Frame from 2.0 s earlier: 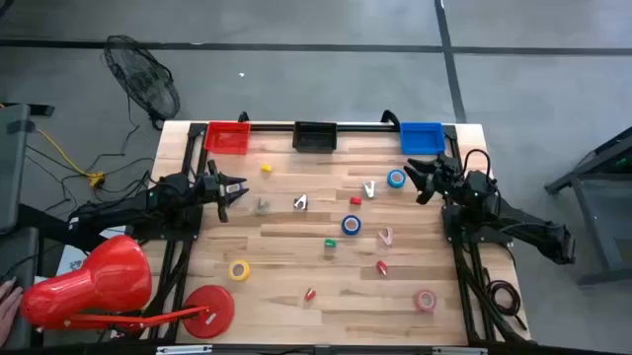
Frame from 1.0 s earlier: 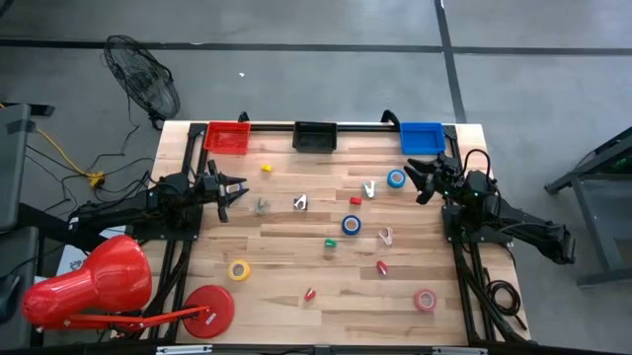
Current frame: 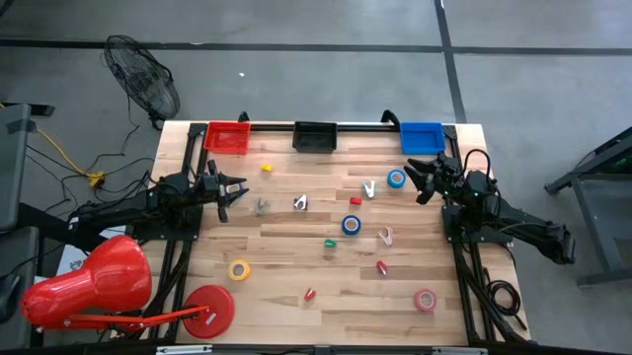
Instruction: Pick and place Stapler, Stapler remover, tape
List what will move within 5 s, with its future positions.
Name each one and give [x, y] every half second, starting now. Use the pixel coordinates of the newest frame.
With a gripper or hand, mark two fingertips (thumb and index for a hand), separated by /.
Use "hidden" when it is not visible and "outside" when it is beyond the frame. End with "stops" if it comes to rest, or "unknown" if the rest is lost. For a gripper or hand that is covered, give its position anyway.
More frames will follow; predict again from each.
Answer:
robot's right gripper: [404, 166]/[407, 160] [404, 166]/[407, 160] [404, 166]/[407, 160] [403, 166]/[406, 161] [403, 163]/[409, 161] [395, 175]/[403, 176] [398, 172]/[408, 173] [402, 176]/[412, 176] stops

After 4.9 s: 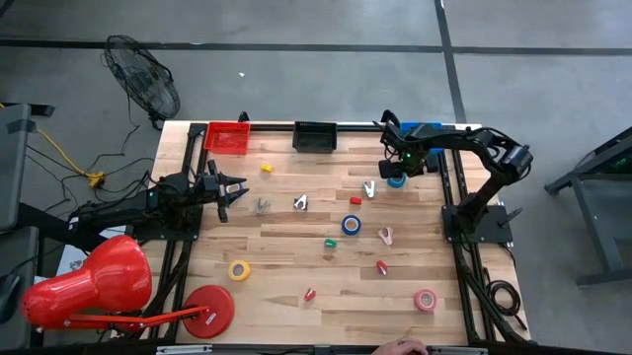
light blue tape roll: [396, 178] [397, 177] hidden hidden hidden hidden [324, 139] [324, 139] hidden [324, 139] [324, 139]
hand on the right: [413, 353]/[427, 352] [412, 353]/[426, 352] [381, 346]/[392, 335] [349, 339]/[359, 319] [330, 333]/[337, 308] [327, 331]/[333, 306] [326, 332]/[333, 307] [320, 350]/[335, 333] outside outside outside
robot's right gripper: [402, 178]/[409, 177] [403, 177]/[405, 176] [377, 147]/[378, 146] [341, 129]/[342, 128] [329, 130]/[330, 130] [328, 134]/[331, 133] [327, 135]/[333, 132] [338, 142]/[343, 137] [333, 168]/[337, 162] [334, 224]/[337, 216] [348, 231]/[352, 224]

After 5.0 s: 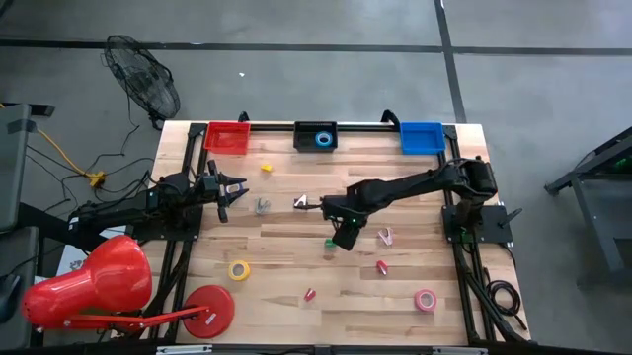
hand on the right: outside outside outside outside outside outside [304, 353]/[320, 349] [306, 337]/[315, 318] [309, 330]/[316, 310] stops
robot's right gripper: [348, 231]/[352, 224] [349, 233]/[352, 226] [352, 236]/[352, 229] [358, 242]/[356, 235] [358, 237]/[357, 235] [341, 192]/[340, 190] [314, 147]/[314, 145] [300, 137]/[301, 136] [300, 141]/[300, 139] [302, 141]/[303, 139] [299, 139]/[302, 134]

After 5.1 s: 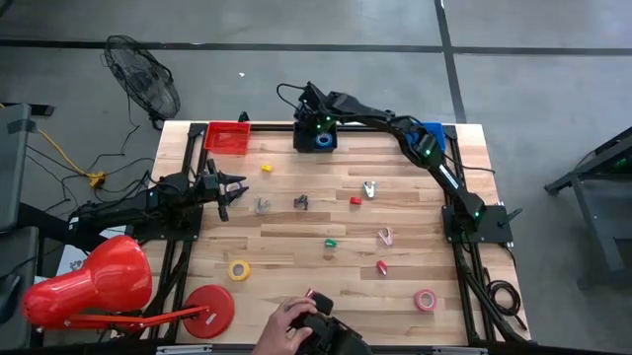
pink tape roll: [426, 300] [426, 300] [426, 300] [426, 300] [426, 300] [426, 300] [426, 300] hidden hidden [386, 253] [360, 201]
hand on the right: [311, 330]/[316, 310] [311, 353]/[328, 340] outside outside outside outside outside outside outside outside outside
robot's right gripper: [300, 139]/[304, 133] [320, 155]/[324, 149] [353, 195]/[356, 188] [389, 244]/[394, 238] [416, 279]/[420, 272] [428, 288]/[432, 282] [429, 299]/[434, 292] [428, 297]/[433, 292] [426, 294]/[427, 292] [392, 260]/[393, 259] [360, 195]/[361, 194]

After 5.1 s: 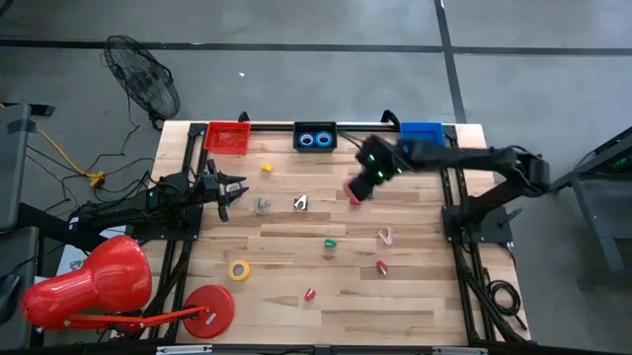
pink tape roll: [354, 187] hidden hidden [324, 132] stops
hand on the right: outside [335, 350]/[347, 345] [330, 317]/[332, 296] [329, 308]/[333, 289] [330, 307]/[334, 289] [330, 307]/[334, 290] [326, 320]/[332, 304] [322, 335]/[330, 320] [333, 348]/[344, 340] outside outside
robot's right gripper: [355, 184]/[356, 183] [331, 146]/[332, 145] [328, 129]/[329, 128] [327, 130]/[329, 129] [327, 131]/[330, 129] [326, 133]/[332, 129] [332, 141]/[338, 134] [341, 155]/[348, 149] [351, 150]/[359, 143] [370, 167]/[380, 164] [362, 186]/[378, 185]

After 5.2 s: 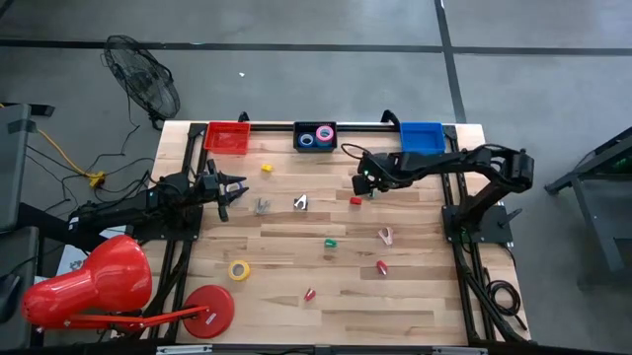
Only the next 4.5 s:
white staple remover: [369, 188] [369, 188] [369, 188] hidden hidden hidden hidden [412, 140] [413, 141] hidden
hand on the right: outside outside outside outside outside [434, 348]/[447, 336] [444, 340]/[456, 321] [442, 338]/[453, 318] [444, 342]/[454, 322] outside
robot's right gripper: [364, 188]/[381, 185] [360, 190]/[378, 186] [360, 189]/[375, 186] [363, 189]/[369, 188] [379, 165]/[385, 164] [411, 138]/[417, 137] [408, 140]/[415, 139] [406, 138]/[418, 137] [405, 136]/[420, 134] [387, 149]/[400, 143]

